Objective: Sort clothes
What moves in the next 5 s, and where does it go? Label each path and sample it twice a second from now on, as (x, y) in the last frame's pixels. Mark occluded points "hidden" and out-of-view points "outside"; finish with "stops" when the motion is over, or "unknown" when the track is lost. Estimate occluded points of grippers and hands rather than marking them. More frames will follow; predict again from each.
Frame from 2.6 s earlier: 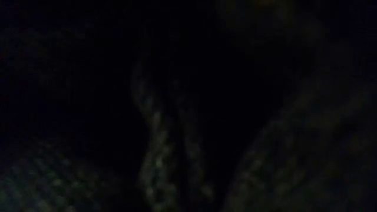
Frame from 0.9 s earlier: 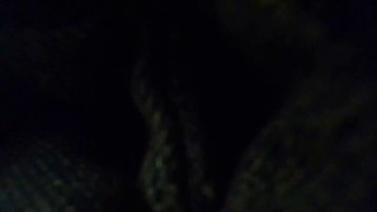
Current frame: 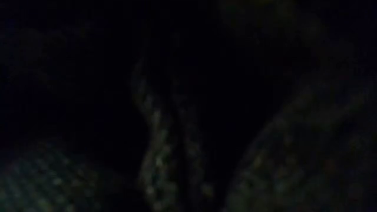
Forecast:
dark green knitted garment: (188, 106) (188, 106) (188, 106) (188, 106) (188, 106) (188, 106) (188, 106) (161, 110) (134, 115) (136, 110) (145, 103)

